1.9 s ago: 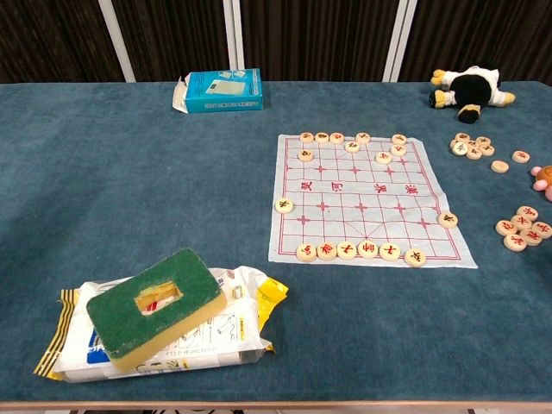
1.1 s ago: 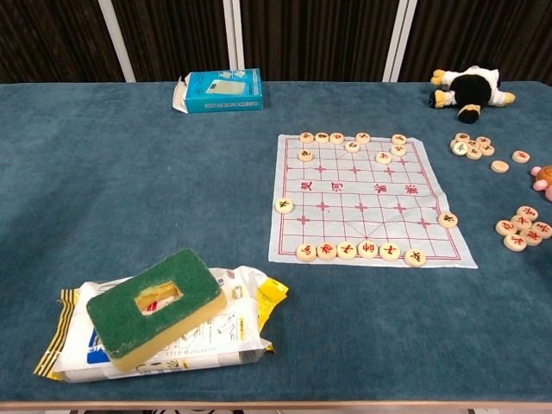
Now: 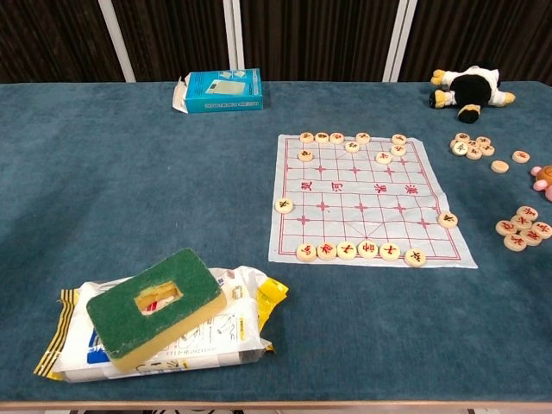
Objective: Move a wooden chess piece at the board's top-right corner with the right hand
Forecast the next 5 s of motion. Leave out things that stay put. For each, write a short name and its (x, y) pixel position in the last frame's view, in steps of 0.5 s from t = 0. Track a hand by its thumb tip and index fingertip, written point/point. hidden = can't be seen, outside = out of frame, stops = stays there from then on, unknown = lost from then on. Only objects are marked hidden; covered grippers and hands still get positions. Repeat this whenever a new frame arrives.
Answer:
right robot hand: outside (508, 123)/(483, 66) (441, 122)/(434, 78) (427, 141)/(417, 107) (418, 147)/(409, 117) (410, 152)/(404, 130) (407, 156)/(402, 138) (404, 160)/(401, 142) stops

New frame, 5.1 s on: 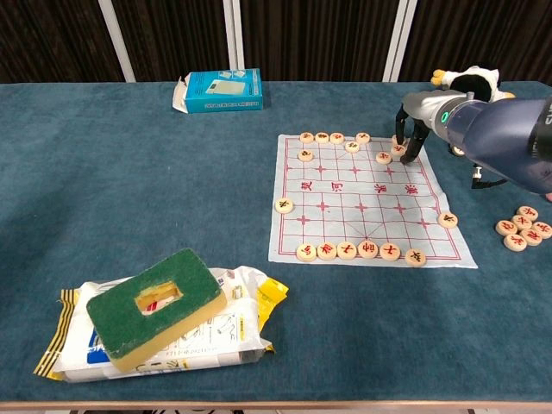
round wooden chess piece with red character: (398, 150) (398, 151) (398, 151) (398, 152) (398, 152) (398, 152) (398, 147) (407, 139) (421, 145) stops
right robot hand: (403, 160)/(400, 143) (402, 160)/(400, 144) (400, 160)/(398, 144) (398, 160)/(396, 145) (398, 160)/(396, 145) (398, 160)/(396, 145) (397, 155)/(396, 141) (406, 147)/(406, 133) (421, 152)/(420, 139) stops

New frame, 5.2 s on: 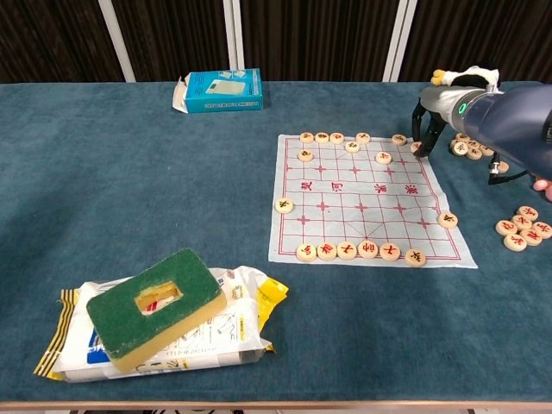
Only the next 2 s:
right robot hand: (417, 154)/(417, 141) (416, 153)/(414, 139) (416, 137)/(413, 119) outside outside

